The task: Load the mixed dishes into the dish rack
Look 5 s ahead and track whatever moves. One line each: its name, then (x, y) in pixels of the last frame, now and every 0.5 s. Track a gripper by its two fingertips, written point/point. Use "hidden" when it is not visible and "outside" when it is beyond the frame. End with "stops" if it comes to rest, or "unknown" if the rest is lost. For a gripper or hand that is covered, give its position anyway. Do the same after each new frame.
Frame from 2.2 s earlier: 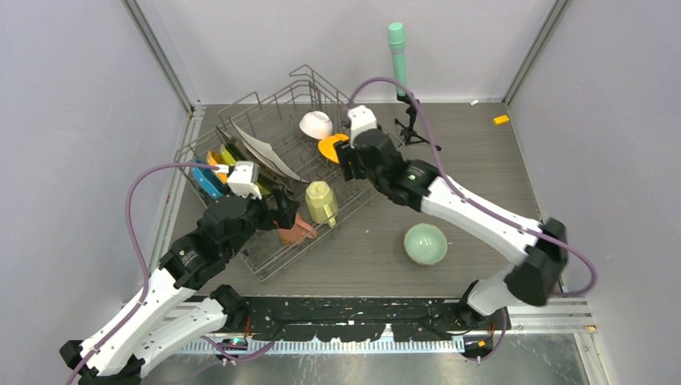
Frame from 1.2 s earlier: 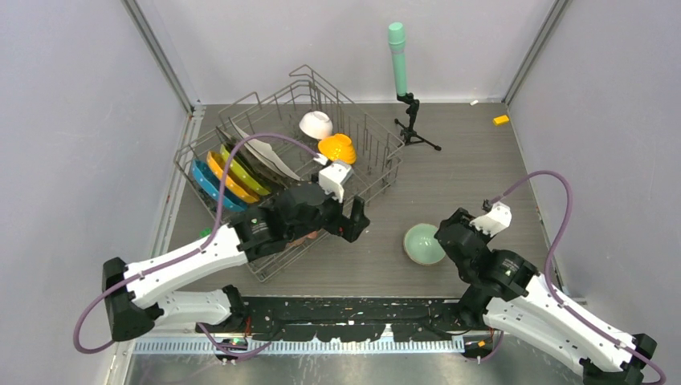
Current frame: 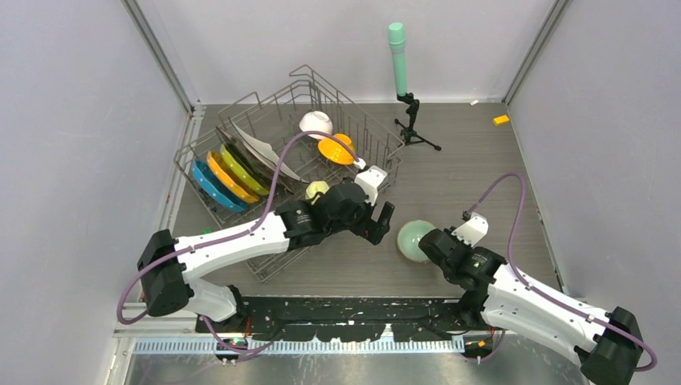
pale green bowl: (417, 240) (409, 238) (399, 238) (393, 235) (384, 228) (373, 221) (363, 214) (361, 210) stops
robot's left gripper: (362, 209)/(389, 227) (368, 217)/(395, 233) (376, 226)/(389, 233) (380, 226)/(382, 227) (367, 212)/(368, 213) (358, 207)/(360, 208) (355, 203)/(356, 204) (353, 201)/(354, 201) stops
robot's right gripper: (438, 247)/(439, 248) (426, 240)/(427, 241) (414, 238)/(415, 239) (409, 236)/(414, 237) (387, 224)/(401, 226) (376, 226)/(386, 225) (375, 225)/(384, 223) (377, 221)/(387, 219) (368, 218)/(377, 217) (363, 213)/(372, 212) (357, 215)/(368, 213)

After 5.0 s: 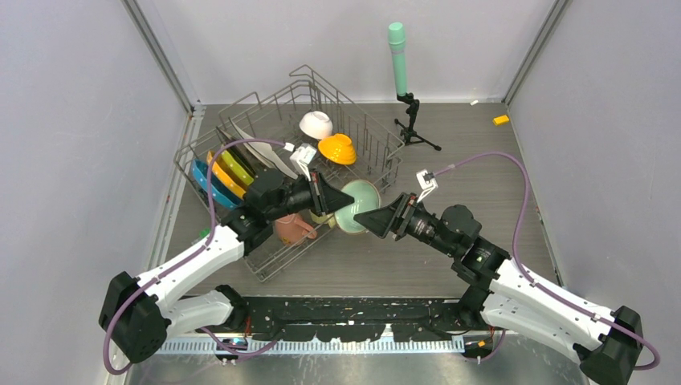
pale green bowl: (358, 206) (357, 206) (356, 204) (352, 202) (349, 206) (346, 187) (349, 160) (357, 166) (364, 172) hidden (364, 172)
robot's left gripper: (352, 198)/(353, 198) (351, 196)/(352, 197) (349, 196)/(350, 196) (347, 194)/(348, 195) (329, 193)/(345, 199) (291, 186)/(320, 193) (260, 194)/(293, 198) stops
robot's right gripper: (356, 215)/(368, 213) (365, 217)/(376, 213) (355, 215)/(365, 213) (357, 214)/(366, 211) (350, 215)/(363, 213) (339, 192)/(360, 187) (335, 166)/(360, 155) (355, 175)/(375, 158) (357, 178)/(375, 160) (355, 175)/(375, 156) (352, 168)/(377, 150)

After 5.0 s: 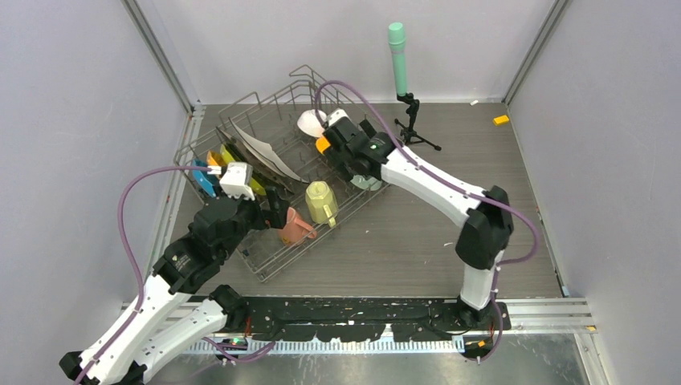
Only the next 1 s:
robot's left gripper: (255, 196)/(289, 200) (251, 193)/(285, 193) (239, 189)/(276, 183)
robot's right gripper: (352, 168)/(377, 150) (378, 159)/(411, 154) (434, 162)/(469, 169)

